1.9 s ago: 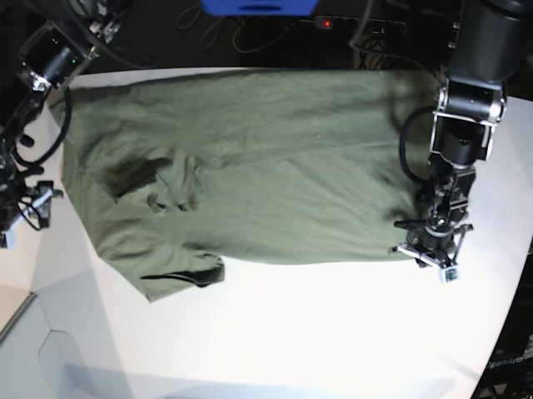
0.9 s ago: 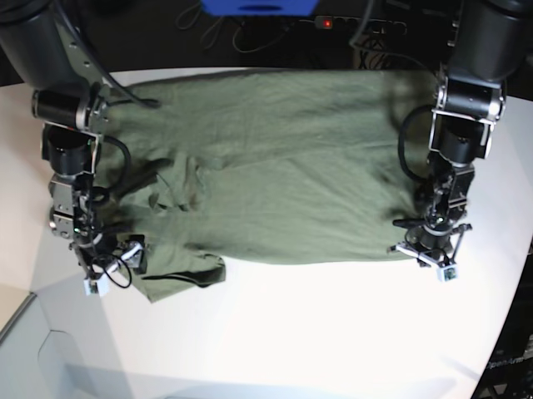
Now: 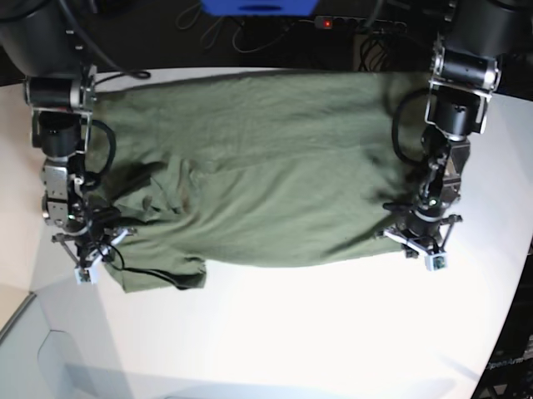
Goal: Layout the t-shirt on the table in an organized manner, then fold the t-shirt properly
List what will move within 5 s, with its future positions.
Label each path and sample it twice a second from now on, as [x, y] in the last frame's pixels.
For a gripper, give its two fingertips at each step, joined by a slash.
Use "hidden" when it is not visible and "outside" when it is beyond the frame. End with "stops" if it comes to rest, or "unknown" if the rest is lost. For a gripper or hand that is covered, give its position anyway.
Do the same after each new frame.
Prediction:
green t-shirt: [246, 171] [248, 162] [248, 148] [248, 136] [248, 125] [248, 120] [250, 136] [252, 163] [254, 162] [257, 157] [257, 158]
robot's left gripper: [408, 259]/[407, 259] [421, 253]/[420, 254] [422, 242]/[420, 242] [443, 196]/[442, 196] [458, 164]/[457, 165] [454, 130]/[452, 131] [442, 166]/[440, 166] [440, 207]/[438, 207] [454, 177]/[452, 178] [458, 171]/[456, 171] [474, 169]/[449, 179]
robot's right gripper: [112, 262]/[110, 262] [81, 256]/[80, 256] [72, 220]/[71, 220] [77, 179]/[76, 179] [90, 156]/[88, 156] [93, 155]/[91, 155] [100, 163]/[99, 163] [103, 186]/[101, 186] stops

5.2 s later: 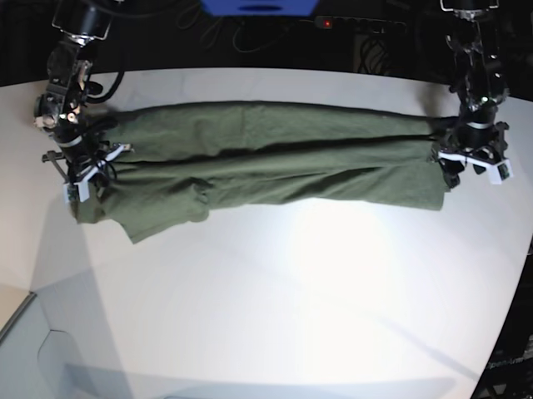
green t-shirt: [257, 158] [258, 160] [260, 163] [262, 168] [264, 175] [262, 171] [261, 169] [263, 168] stops
robot's left gripper: [474, 178]/[449, 188] [448, 176]/[423, 186] [443, 181]/[441, 181] [474, 228]/[472, 229] [446, 229]/[443, 230] [466, 216]/[464, 217] [461, 203]/[459, 204] [459, 197]/[457, 198] stops
robot's right gripper: [104, 185]/[103, 185] [104, 185]/[103, 185] [104, 188]/[102, 188] [117, 187]/[116, 187] [120, 186]/[119, 186] [128, 182]/[107, 182] [119, 196]/[90, 198] [149, 231]/[122, 234] [140, 231]/[137, 232] [110, 233]/[109, 233] [115, 165]/[114, 165]

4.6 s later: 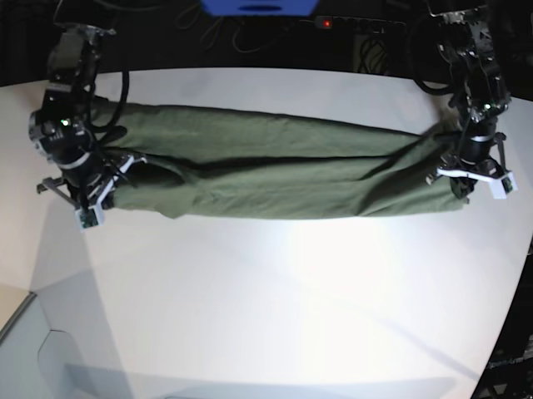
green t-shirt: [264, 165] [266, 168] [251, 172] [243, 175] [234, 176] [232, 175] [232, 175] [234, 174] stops
robot's left gripper: [460, 198]/[458, 199] [460, 193]/[458, 194] [427, 201]/[425, 201] [307, 210]/[304, 210] [262, 220]/[259, 220] [260, 214]/[257, 214] [276, 238]/[240, 236] [374, 179]/[342, 187] [376, 174]/[347, 182] stops
robot's right gripper: [110, 211]/[108, 211] [119, 165]/[117, 165] [127, 177]/[125, 177] [136, 177]/[135, 177] [137, 176]/[135, 176] [137, 176]/[135, 177] [137, 176]/[135, 176] [138, 178]/[137, 179] [137, 180]/[135, 180] [133, 188]/[107, 192] [125, 182]/[99, 181]

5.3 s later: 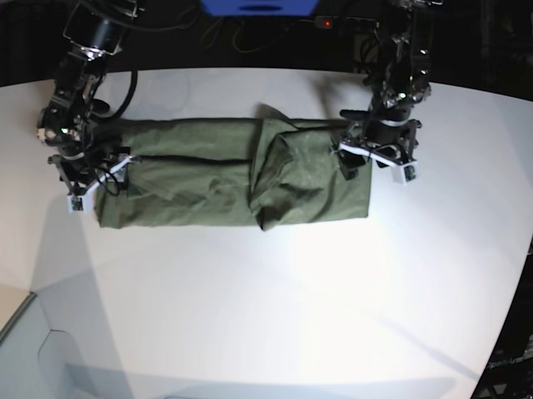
green t-shirt: [236, 171] [232, 172] [246, 174] [268, 176] [289, 176] [294, 177] [299, 176] [301, 175] [308, 173] stops
robot's left gripper: [375, 171]/[346, 180] [378, 172]/[350, 180] [384, 174]/[355, 182] [384, 174]/[355, 182] [386, 172]/[357, 180] [433, 157]/[414, 166] [385, 177]/[385, 177] [390, 176]/[389, 176] [387, 176]/[387, 176] [391, 176]/[391, 176] [446, 193]/[446, 193]
robot's right gripper: [125, 182]/[99, 180] [126, 181]/[122, 182] [144, 215]/[139, 216] [256, 197]/[251, 201] [306, 189]/[301, 193] [300, 200]/[296, 204] [332, 197]/[328, 201] [343, 198]/[340, 202] [358, 187]/[352, 195] [330, 238]/[315, 253] [298, 172]/[288, 180]

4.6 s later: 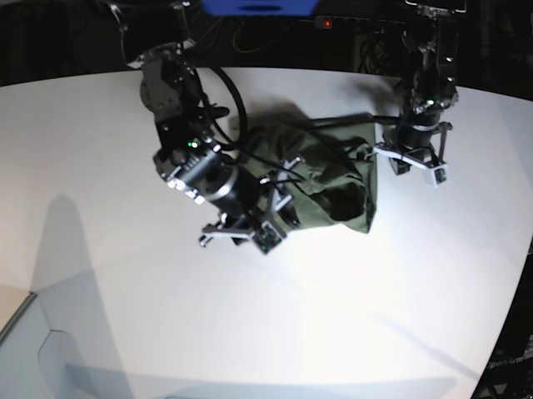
robot's left gripper: [395, 175]/[395, 175] [457, 191]/[457, 191] [486, 178]/[486, 178] [460, 179]/[460, 179] [423, 201]/[423, 201] [378, 215]/[377, 215] [393, 213]/[393, 213] [419, 207]/[417, 210] [398, 164]/[367, 182] [389, 164]/[356, 180] [384, 166]/[349, 177]
robot's right gripper: [302, 229]/[286, 242] [326, 147]/[317, 157] [317, 170]/[307, 180] [348, 129]/[341, 138] [313, 164]/[303, 173] [288, 143]/[279, 150] [285, 139]/[276, 147] [215, 180]/[204, 186] [215, 171]/[203, 177] stops

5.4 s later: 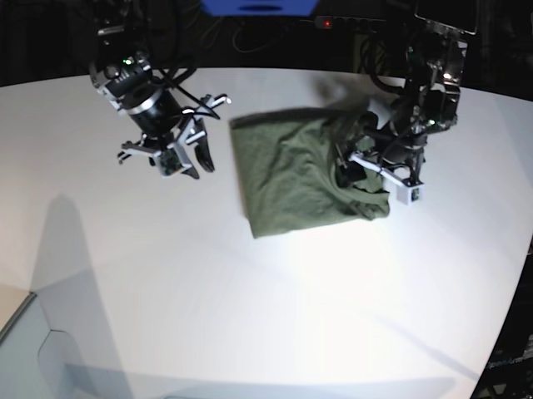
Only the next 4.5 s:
green t-shirt: [307, 170] [307, 170] [283, 172] [259, 174] [246, 175] [240, 177] [239, 180] [239, 182] stops
robot's left gripper: [375, 171]/[339, 179] [354, 176]/[346, 177] [346, 206]/[340, 204] [281, 220]/[280, 213] [233, 230]/[233, 223] [231, 235]/[235, 209] [229, 281]/[234, 240] [352, 338]/[326, 308] [446, 212]/[445, 212] [441, 164]/[441, 164]
robot's right gripper: [212, 171]/[200, 177] [210, 174]/[198, 180] [188, 180]/[176, 185] [147, 175]/[135, 179] [121, 162]/[109, 164] [115, 157]/[103, 159] [115, 157]/[103, 158] [137, 166]/[125, 168] [180, 160]/[169, 163] [141, 151]/[130, 153]

